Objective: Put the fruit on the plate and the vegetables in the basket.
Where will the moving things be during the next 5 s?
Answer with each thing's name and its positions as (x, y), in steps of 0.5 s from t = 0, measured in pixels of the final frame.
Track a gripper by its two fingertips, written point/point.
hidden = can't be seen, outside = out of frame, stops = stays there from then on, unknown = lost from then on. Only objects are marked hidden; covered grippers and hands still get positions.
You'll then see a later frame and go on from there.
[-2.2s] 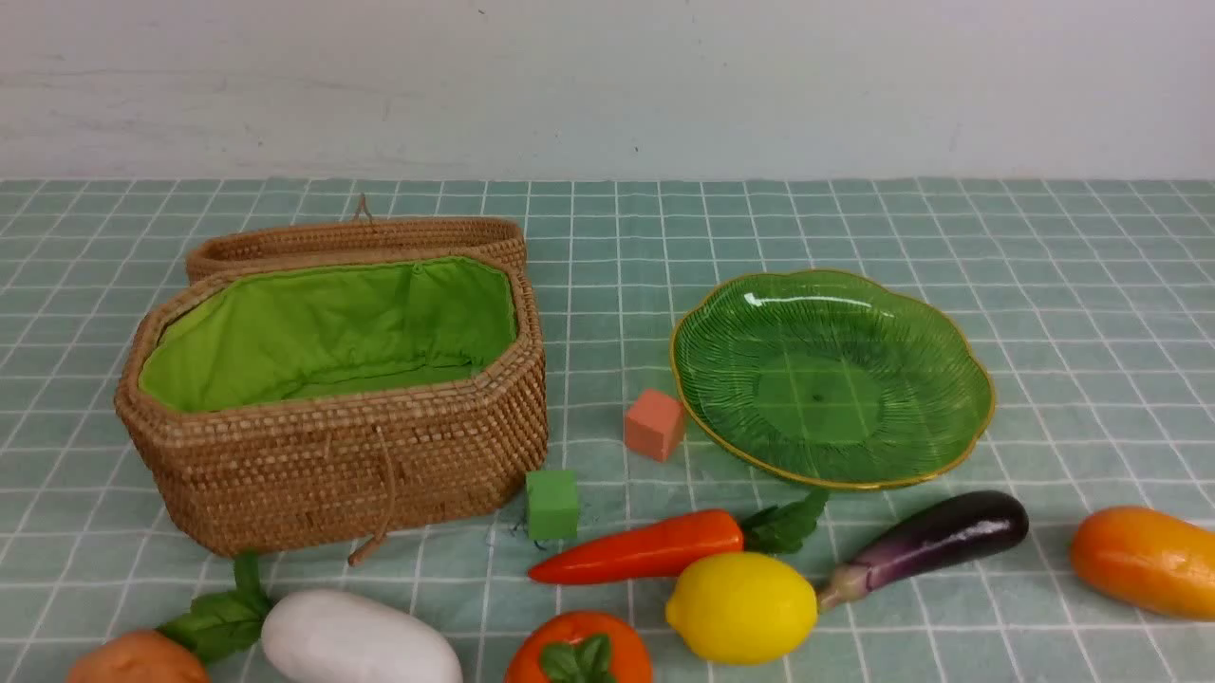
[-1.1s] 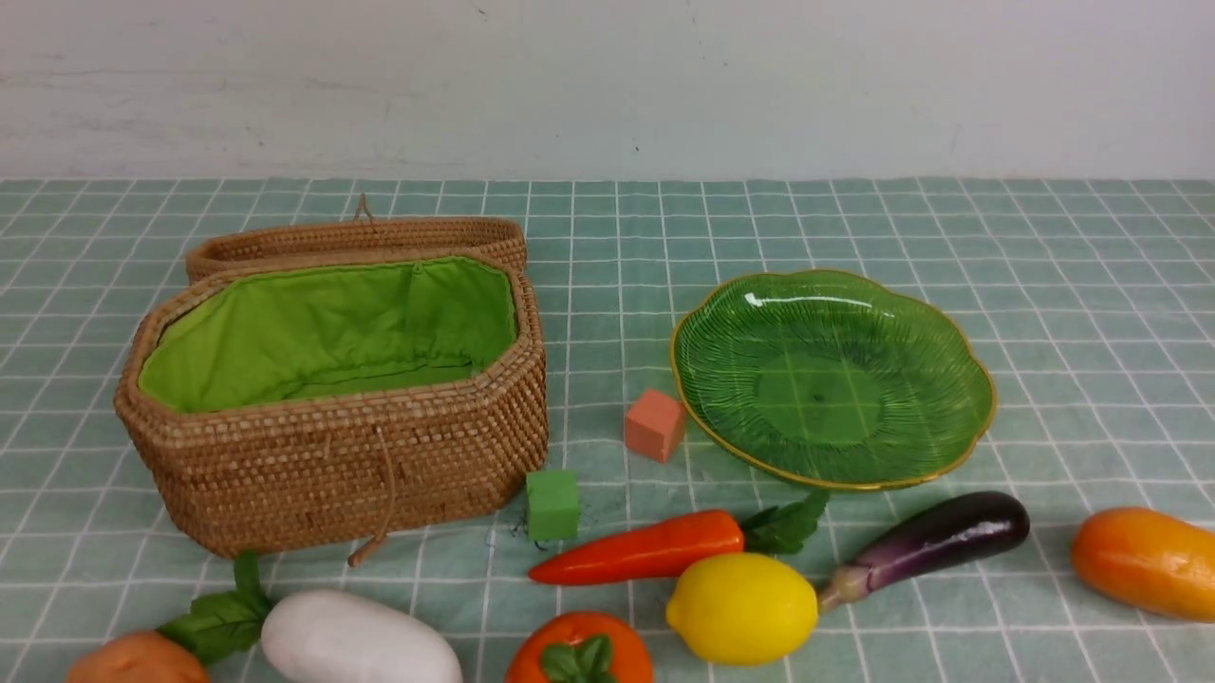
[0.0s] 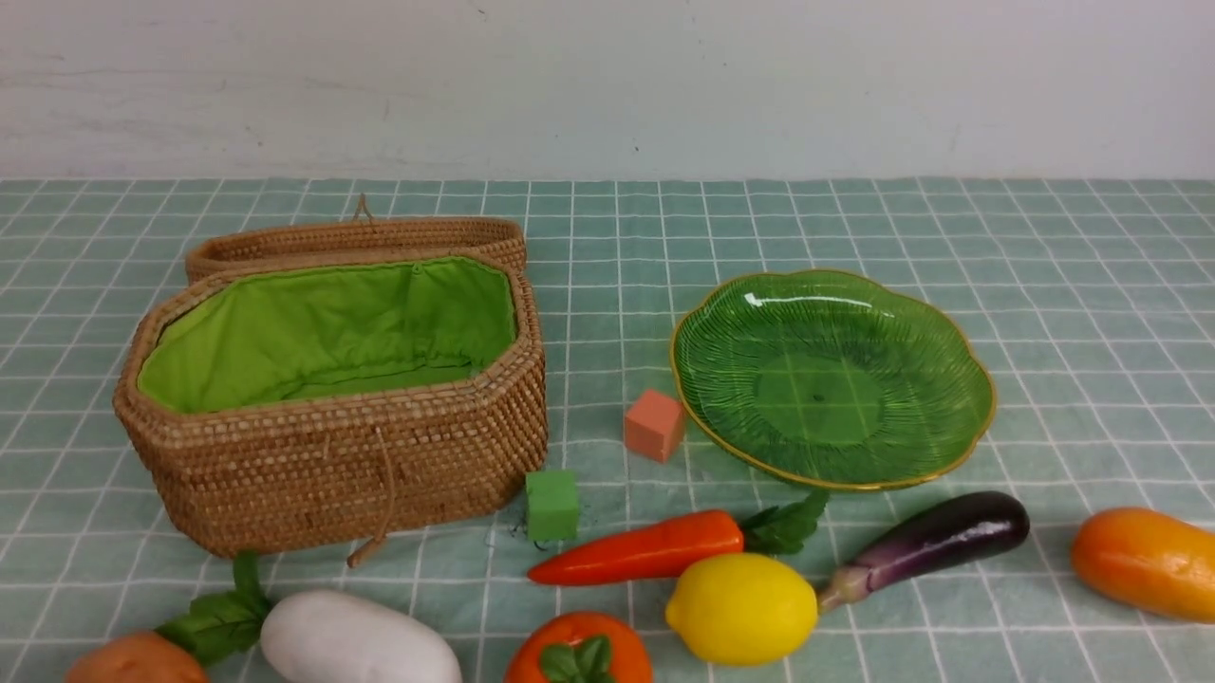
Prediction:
robot's left gripper: outside outside outside outside (38, 505)/(94, 495) (59, 507)/(114, 498) (59, 506)/(114, 498) (59, 506)/(114, 498) (101, 535)/(162, 515) outside/(119, 608) outside/(152, 644)

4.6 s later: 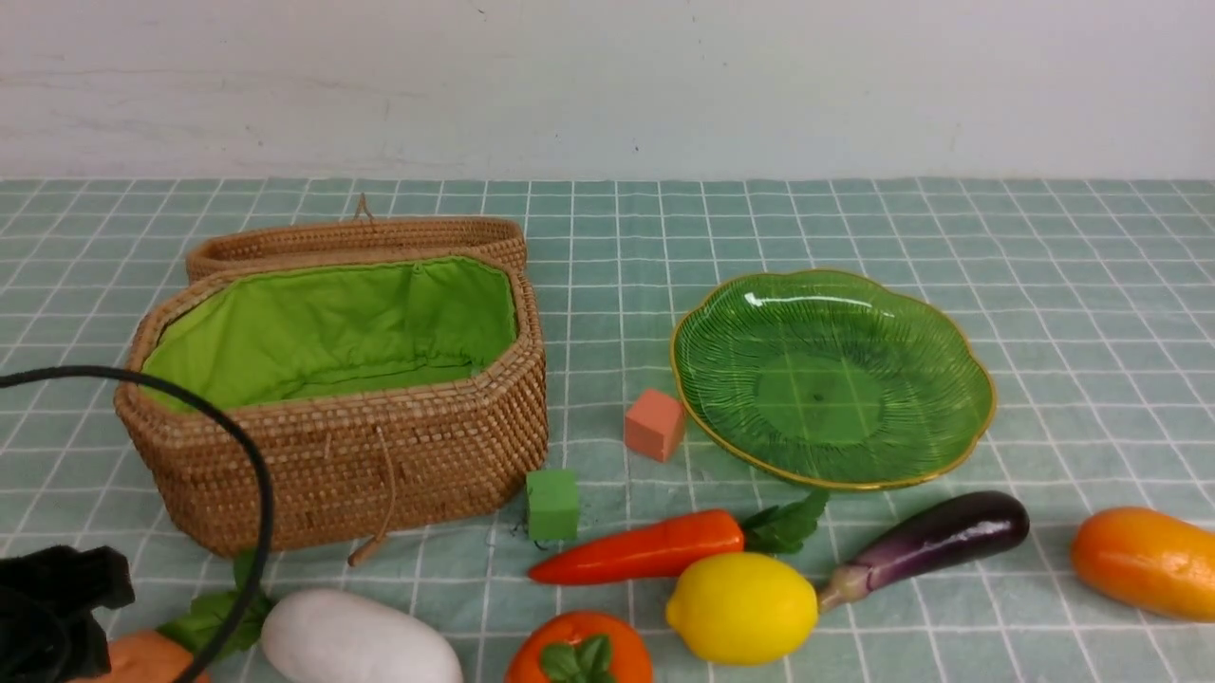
brown potato: (139, 675) (139, 675) (139, 677) (138, 680) (134, 681) (132, 652) (156, 506) (211, 356) (259, 325) (277, 362) (285, 385)
robot's left gripper: outside/(93, 649) outside/(156, 648) outside/(178, 650) outside/(178, 654) outside/(169, 656) outside/(177, 658) (83, 607)/(186, 535) (168, 324)/(240, 251) (195, 305)/(261, 233) (180, 332)/(265, 255) (179, 565)/(289, 488)

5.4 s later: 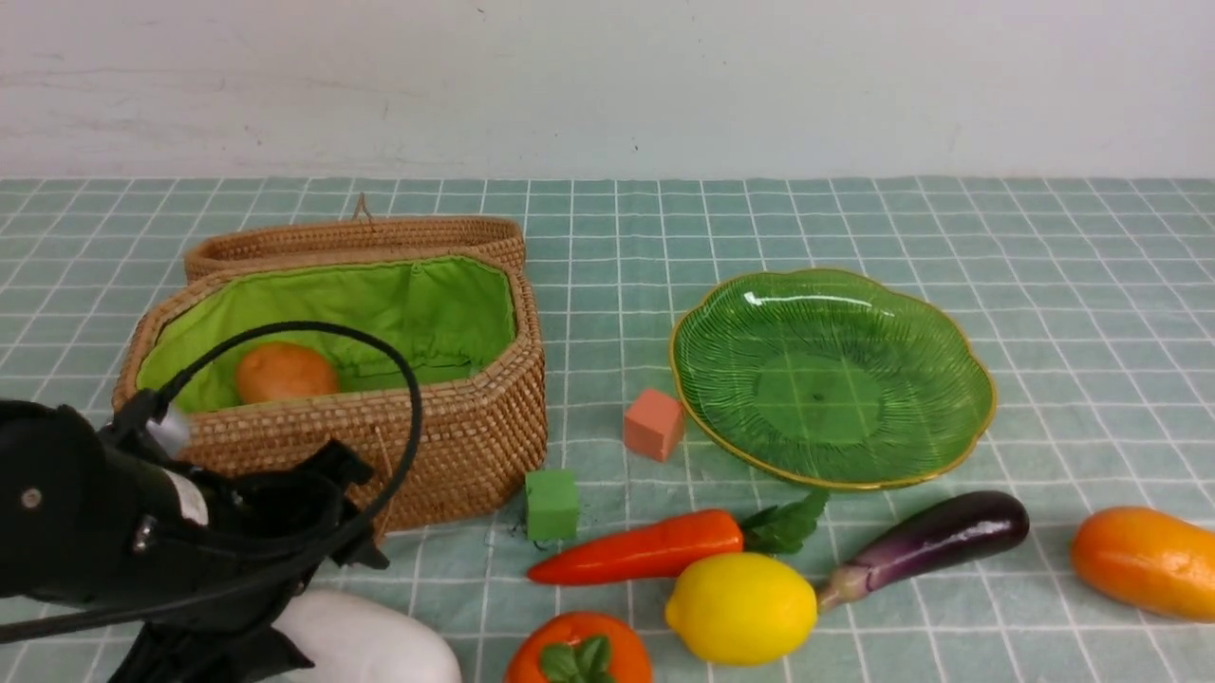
white radish with leaves: (336, 639) (325, 642) (316, 604) (335, 393) (355, 303) (387, 366) (385, 368) (385, 368) (385, 368) (385, 368) hidden
orange-red persimmon: (579, 666) (579, 666) (579, 666) (579, 666) (579, 666) (579, 666) (579, 666) (579, 666) (579, 666) (600, 671) (620, 677)
robot's left gripper: (297, 644)/(373, 560) outside/(386, 632) (285, 670)/(361, 602) (347, 343)/(377, 248) (342, 334)/(374, 254) (326, 324)/(377, 243) (271, 440)/(365, 423) (335, 574)/(420, 577) (486, 628)/(571, 647) (507, 675)/outside outside

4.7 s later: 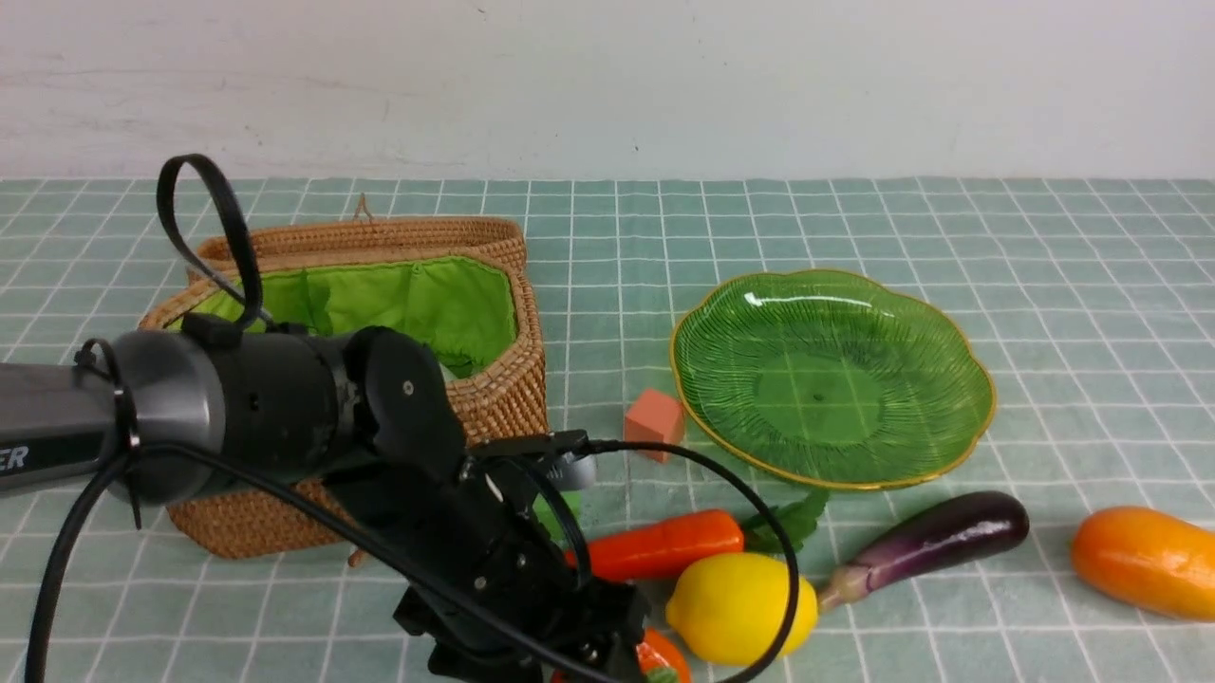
orange-red persimmon: (621, 675) (619, 677) (683, 543) (811, 355) (780, 400) (770, 400) (759, 400) (765, 404) stops
robot's left gripper: outside outside (626, 524)/(695, 530) (766, 363)/(827, 346) (743, 391)/(831, 358) (592, 202)/(665, 202) outside outside outside outside outside

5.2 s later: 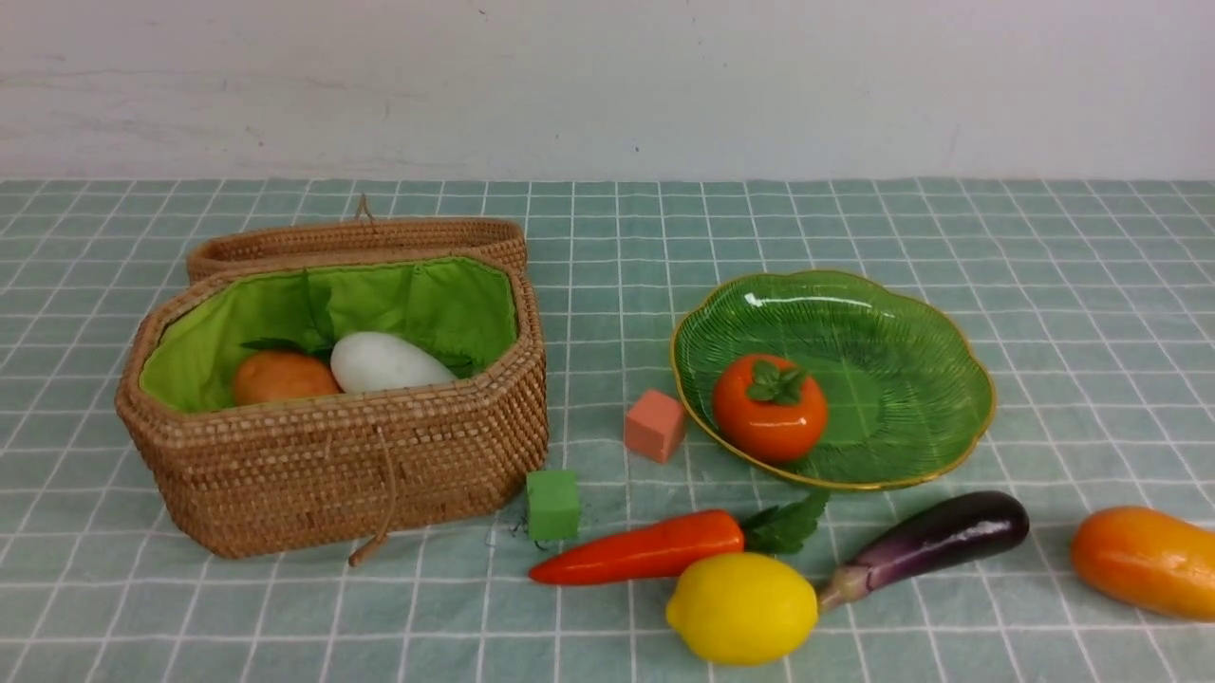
orange mango: (1158, 563) (1158, 563) (1158, 563) (1158, 563) (1158, 563) (1153, 522) (1147, 480) (912, 264) (484, 196) (505, 165) (751, 240)
robot's right gripper: outside outside outside outside outside (1196, 604)/outside (1148, 614)/(1169, 548) (887, 302)/(926, 253) (370, 250)/(425, 195) (398, 243)/(451, 193) (808, 295)/(855, 272)

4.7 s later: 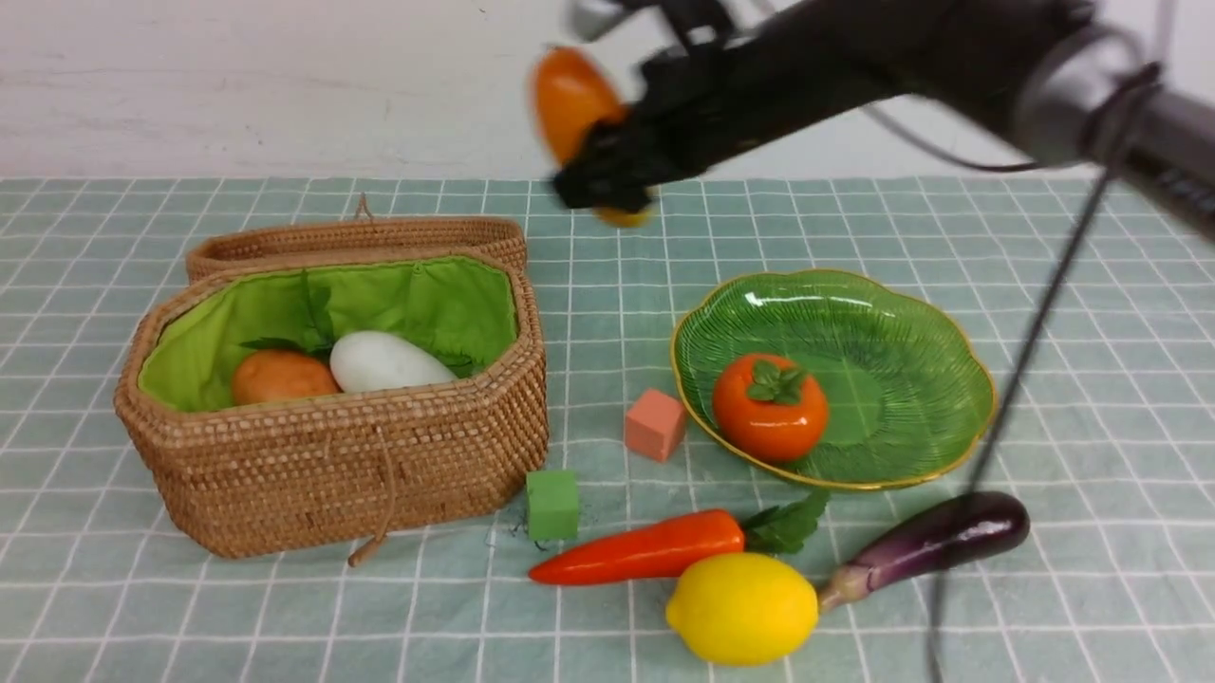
orange mango: (590, 137) (858, 309) (816, 349) (820, 342) stops
purple eggplant: (932, 543) (932, 543) (932, 543) (932, 543) (932, 543) (928, 547) (963, 527) (838, 189) (463, 127) (348, 260) (326, 355)
robot's right gripper: (568, 190)/(617, 151) (827, 346)/(877, 325) (870, 303)/(947, 287) (943, 462)/(1041, 497) (883, 485)/(961, 540) (892, 516)/(961, 580) (922, 551)/(976, 578) (819, 204)/(872, 216) (395, 122)/(441, 117) (291, 274)/(365, 234) (535, 331)/(564, 252)

